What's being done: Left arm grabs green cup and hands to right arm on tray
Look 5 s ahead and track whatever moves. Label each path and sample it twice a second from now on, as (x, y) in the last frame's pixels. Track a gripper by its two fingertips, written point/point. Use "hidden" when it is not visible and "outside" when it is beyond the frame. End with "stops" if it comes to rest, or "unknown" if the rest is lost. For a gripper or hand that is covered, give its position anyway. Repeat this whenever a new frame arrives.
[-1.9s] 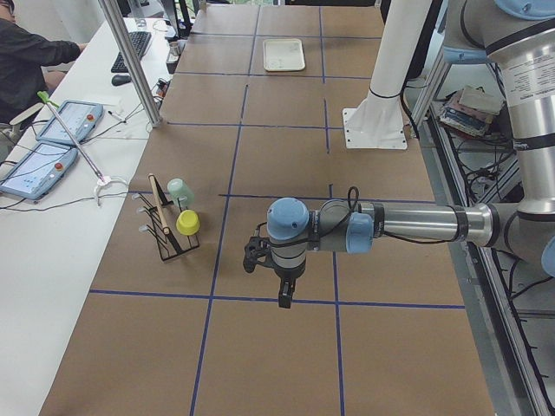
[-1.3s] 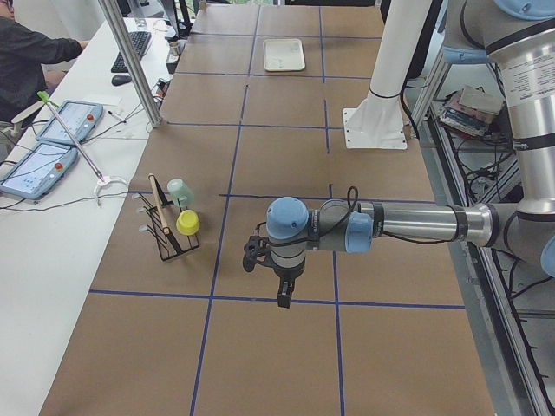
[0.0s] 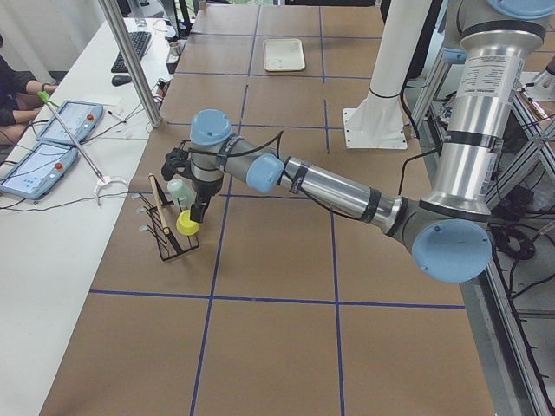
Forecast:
pale green cup: (180, 192) (180, 192) (180, 192) (180, 192) (180, 192) (180, 192) (180, 192) (180, 191) (180, 190) (179, 179) (177, 167)
robot's left gripper: (199, 220)/(211, 196) (186, 183)/(194, 162) (173, 182)/(179, 163) (170, 192)/(176, 173) (171, 196)/(177, 177) (173, 196)/(179, 178) (174, 197)/(180, 179) (175, 197)/(180, 179) (174, 195)/(178, 181) (169, 188)/(173, 174) (167, 173)/(171, 157)

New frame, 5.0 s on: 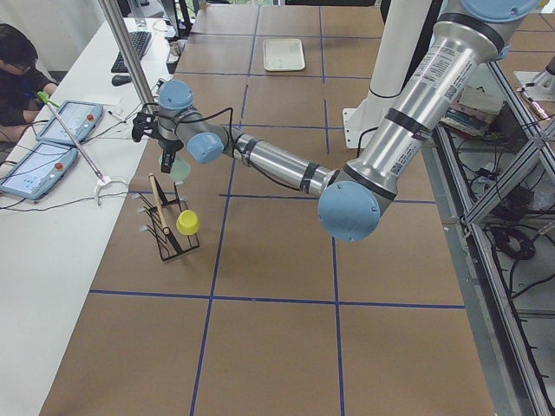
pale green cup: (177, 167) (190, 155) (204, 142) (236, 117) (252, 100) (266, 87) (280, 81) (285, 77) (289, 72) (292, 68) (292, 67)
robot's left gripper: (167, 173)/(171, 157) (181, 161)/(182, 144) (204, 154)/(203, 136) (227, 138)/(223, 121) (248, 113)/(242, 97) (264, 102)/(258, 85) (276, 96)/(271, 80) (283, 87)/(278, 71) (287, 84)/(282, 69) stops
robot's right gripper: (289, 6)/outside (282, 6)/(281, 0) (272, 15)/(273, 14) (267, 32)/(269, 37) (281, 33)/(282, 47) (286, 43)/(285, 61) (283, 45)/(283, 64) (283, 46)/(283, 65) (283, 47)/(285, 65) (286, 48)/(287, 66) (286, 51)/(287, 67)

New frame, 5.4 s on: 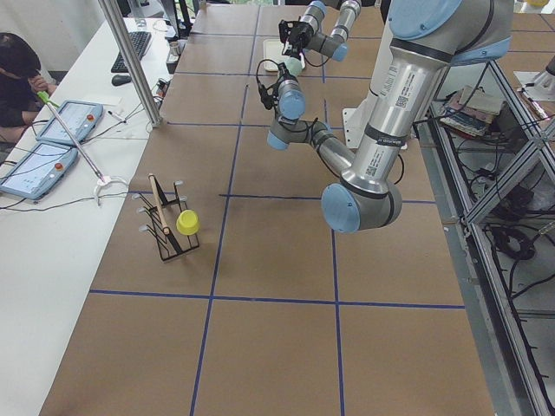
pale green cup: (292, 67) (293, 66) (293, 65) (293, 65) (293, 65) (287, 69) (279, 74) (273, 71) (272, 49) (272, 27) (273, 28)
robot's left gripper: (288, 82)/(283, 67) (288, 80)/(282, 65) (287, 80)/(282, 64) (288, 80)/(282, 64) (285, 83)/(278, 61) (267, 84)/(259, 63) (247, 107)/(240, 85) (240, 142)/(236, 123) (240, 180)/(244, 164) (243, 244)/(253, 221) (267, 292)/(275, 263)
robot's right gripper: (286, 55)/(287, 66) (286, 56)/(288, 67) (287, 59)/(287, 66) (287, 62)/(287, 64) (287, 61)/(287, 62) (287, 62)/(287, 63) (278, 78)/(278, 78) (271, 82)/(271, 82) (270, 57)/(270, 57) (272, 32)/(272, 32) (278, 26)/(278, 26)

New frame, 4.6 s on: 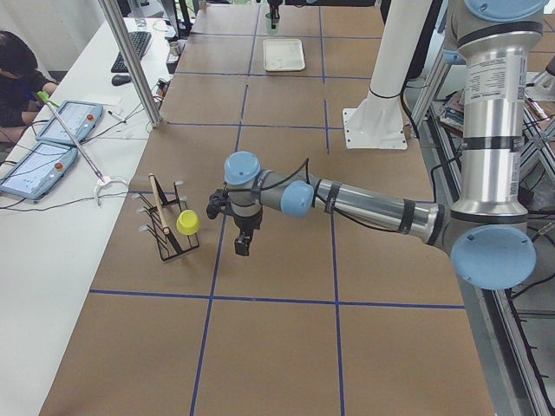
pale green cup: (271, 23) (273, 29) (275, 34) (277, 44) stops
robot's left gripper: (247, 256)/(257, 232) (271, 296)/(278, 267) (278, 303)/(283, 272) (278, 300)/(282, 269) (278, 299)/(282, 268) (277, 302)/(282, 270) (279, 304)/(283, 273) stops
robot's right gripper: (273, 29)/(273, 29) (278, 27)/(277, 27) (274, 38)/(274, 37) (279, 48)/(278, 45) (281, 49)/(279, 42) (281, 35)/(279, 27) (288, 9)/(285, 1) (294, 2)/outside stops

